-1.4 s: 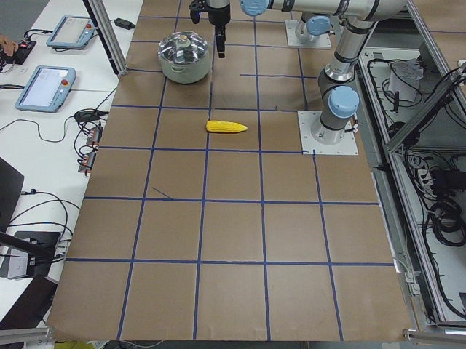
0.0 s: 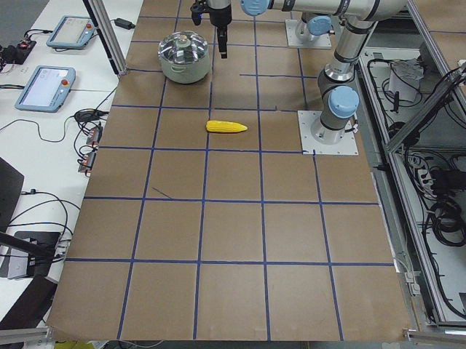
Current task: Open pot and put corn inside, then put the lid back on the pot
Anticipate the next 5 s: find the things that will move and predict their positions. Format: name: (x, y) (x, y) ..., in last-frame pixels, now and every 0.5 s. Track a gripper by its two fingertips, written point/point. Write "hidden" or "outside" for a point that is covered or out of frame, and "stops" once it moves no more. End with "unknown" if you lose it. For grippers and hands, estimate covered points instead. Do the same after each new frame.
glass pot lid: (183, 47) (183, 47) (183, 47) (183, 47) (183, 47) (183, 47) (183, 46) (182, 46) (182, 45) (183, 32) (184, 12)
robot's right gripper: outside outside (203, 4)/outside (184, 30)/(181, 19) (177, 38)/(174, 27) (179, 41)/(177, 31) (182, 45)/(179, 35) (183, 47)/(180, 37) (182, 45)/(179, 38) (181, 42)/(179, 37) (183, 17)/(182, 11)

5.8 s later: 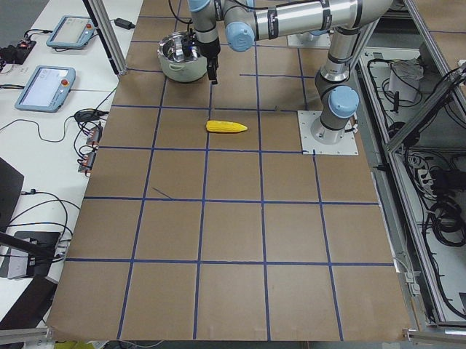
yellow corn cob: (226, 127) (226, 127) (221, 123) (216, 118) (211, 114) (193, 77) (183, 48) (180, 51) (180, 55) (181, 54) (183, 53)
robot's left gripper: (215, 86)/(216, 71) (215, 116)/(217, 100) (220, 134)/(222, 120) (223, 132)/(224, 125) (210, 121)/(211, 114) (191, 84)/(192, 77) (181, 55)/(182, 49) (175, 50)/(176, 46) (173, 54)/(177, 42) (174, 58)/(178, 44) (193, 66)/(196, 52)
robot's right gripper: outside outside outside outside outside outside outside outside outside outside (183, 9)/(183, 4)

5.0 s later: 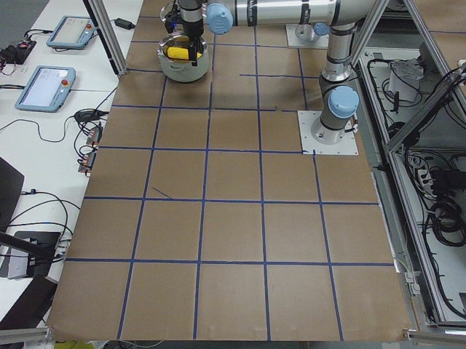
glass pot lid: (183, 15) (182, 31) (181, 43) stops
robot's left gripper: (195, 66)/(198, 51) (209, 57)/(211, 43) (210, 60)/(213, 46) (211, 61)/(213, 47) (211, 61)/(213, 47) (211, 61)/(214, 46) (211, 61)/(214, 46) (213, 60)/(216, 45) stops
robot's right gripper: (183, 11)/(183, 6) (182, 33)/(182, 27) (180, 41)/(180, 35) (180, 44)/(180, 38) (180, 44)/(179, 38) (179, 44)/(179, 35) (177, 25)/(177, 15) outside outside outside outside

